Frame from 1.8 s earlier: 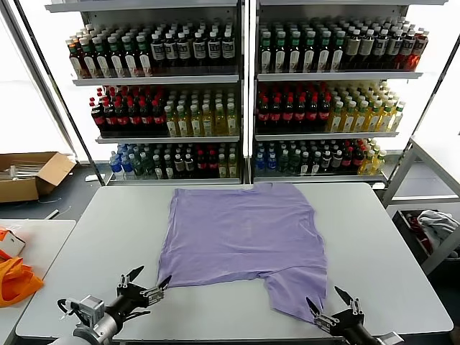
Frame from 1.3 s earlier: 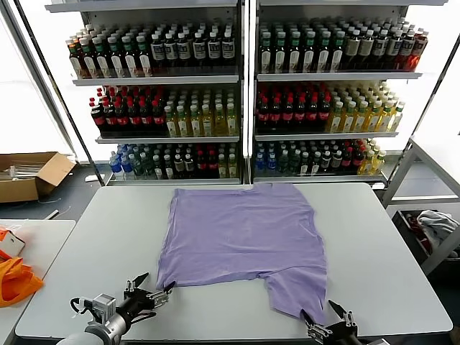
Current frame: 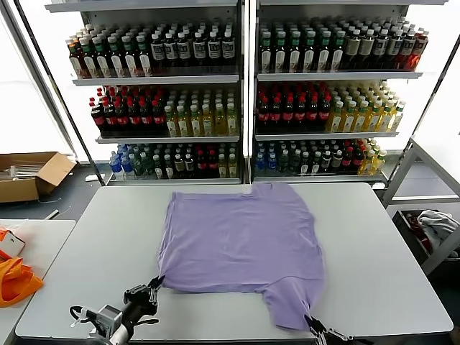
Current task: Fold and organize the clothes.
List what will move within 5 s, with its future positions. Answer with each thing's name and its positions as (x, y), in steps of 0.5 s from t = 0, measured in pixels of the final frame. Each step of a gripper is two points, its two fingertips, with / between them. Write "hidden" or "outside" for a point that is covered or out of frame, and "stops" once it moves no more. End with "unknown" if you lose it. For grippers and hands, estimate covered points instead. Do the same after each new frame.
purple T-shirt: (247, 248) (245, 249) (244, 251) (243, 246) (244, 236) (245, 236) (245, 236) (245, 236) (245, 236) (245, 239) (243, 248)
robot's left gripper: (163, 276)/(165, 276) (162, 289)/(163, 290) (163, 288)/(165, 289) (156, 272)/(157, 272) (158, 248)/(159, 249) (165, 234)/(169, 235) (157, 235)/(175, 239) (156, 244)/(180, 249) (161, 255)/(177, 258) (170, 263)/(172, 264) (169, 278)/(170, 278)
robot's right gripper: (303, 329)/(301, 330) (303, 327)/(301, 328) (312, 275)/(310, 275) (319, 246)/(317, 246) (314, 229)/(312, 229) (320, 229)/(313, 230) (342, 238)/(317, 240) (340, 264)/(313, 263) (323, 273)/(312, 272) (316, 276)/(314, 276) (320, 282)/(318, 282)

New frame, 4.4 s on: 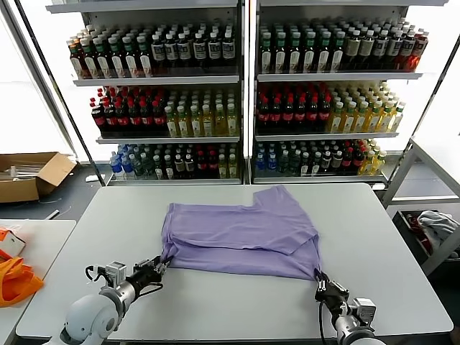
purple T-shirt: (245, 238) (244, 244) (239, 265) (239, 268) (239, 272) (239, 272) (239, 272) (239, 272) (239, 272) (238, 271) (236, 273)
robot's left gripper: (168, 261)/(173, 262) (170, 274)/(171, 274) (158, 301)/(160, 301) (140, 293)/(154, 297) (134, 255)/(161, 265) (144, 229)/(167, 237) (146, 231)/(168, 237) (150, 240)/(170, 246) (163, 241)/(170, 244) (164, 228)/(165, 229) (163, 234)/(165, 234)
robot's right gripper: (316, 276)/(314, 275) (319, 279)/(316, 279) (323, 298)/(320, 298) (335, 286)/(318, 288) (336, 244)/(309, 250) (305, 210)/(283, 215) (285, 202)/(265, 206) (275, 210)/(265, 213) (271, 211)/(269, 211) (274, 204)/(273, 204) (294, 230)/(292, 230)

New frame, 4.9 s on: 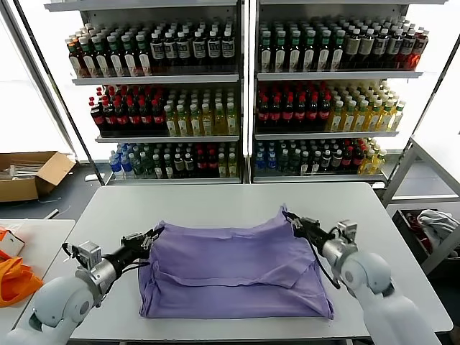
purple T-shirt: (236, 270) (235, 282) (234, 292) (235, 293) (235, 293) (236, 293) (212, 285) (187, 277) (162, 269) (147, 265) (148, 266)
robot's left gripper: (164, 229)/(165, 230) (159, 263)/(160, 263) (146, 276)/(149, 278) (126, 275)/(147, 279) (127, 294)/(157, 290) (150, 295)/(162, 292) (130, 265)/(131, 264) (49, 222)/(51, 222) (92, 214)/(94, 215) (148, 241)/(150, 242) (162, 251)/(174, 253)
robot's right gripper: (289, 222)/(288, 223) (299, 264)/(298, 264) (307, 277)/(302, 279) (338, 254)/(316, 258) (368, 254)/(338, 255) (373, 253)/(343, 254) (379, 249)/(348, 250) (376, 247)/(345, 248) (377, 252)/(347, 253) stops

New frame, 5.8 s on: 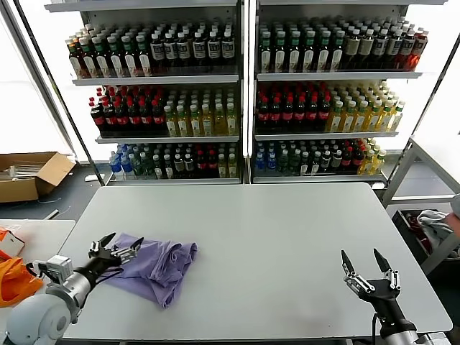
purple T-shirt: (150, 267) (150, 268) (151, 268) (144, 266) (107, 257) (71, 247) (89, 245) (134, 247) (171, 251) (186, 252) (186, 252)
robot's left gripper: (117, 233)/(144, 237) (102, 238)/(128, 238) (107, 250)/(129, 249) (119, 256)/(126, 256) (71, 243)/(73, 242) (23, 209)/(27, 208) (96, 218)/(99, 218) (187, 234)/(190, 233) (214, 229)/(227, 226) (186, 215)/(209, 209) (169, 213)/(193, 207)
robot's right gripper: (369, 251)/(339, 252) (363, 251)/(332, 253) (363, 246)/(331, 249) (364, 245)/(332, 247) (364, 242)/(333, 244) (367, 242)/(336, 243) (370, 246)/(339, 245) (363, 255)/(332, 255) (336, 257)/(308, 256) (262, 252)/(237, 252) (225, 251)/(208, 251)

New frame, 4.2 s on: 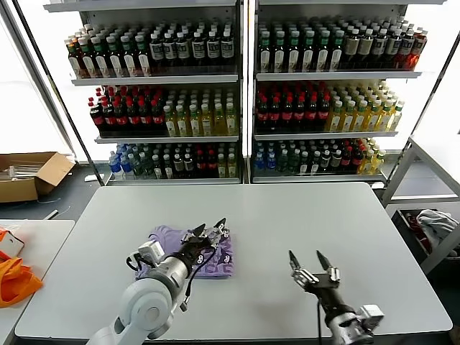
purple T-shirt: (186, 252) (186, 252) (184, 253) (201, 254) (219, 255) (232, 256) (244, 257) stops
robot's left gripper: (207, 224)/(225, 219) (177, 213)/(200, 207) (168, 213)/(192, 207) (163, 212)/(186, 205) (168, 214)/(191, 207) (169, 216)/(193, 209) (170, 221)/(193, 214) (166, 221)/(189, 214) (161, 219)/(184, 212) (151, 213)/(174, 207) (135, 211)/(159, 206)
robot's right gripper: (311, 254)/(284, 254) (240, 251)/(216, 251) (219, 252)/(209, 252) (228, 256)/(226, 256) (285, 253)/(280, 253) (292, 240)/(271, 244) (278, 256)/(252, 260) (262, 237)/(234, 241) (251, 242)/(225, 245) (277, 217)/(249, 220) (329, 225)/(298, 227)

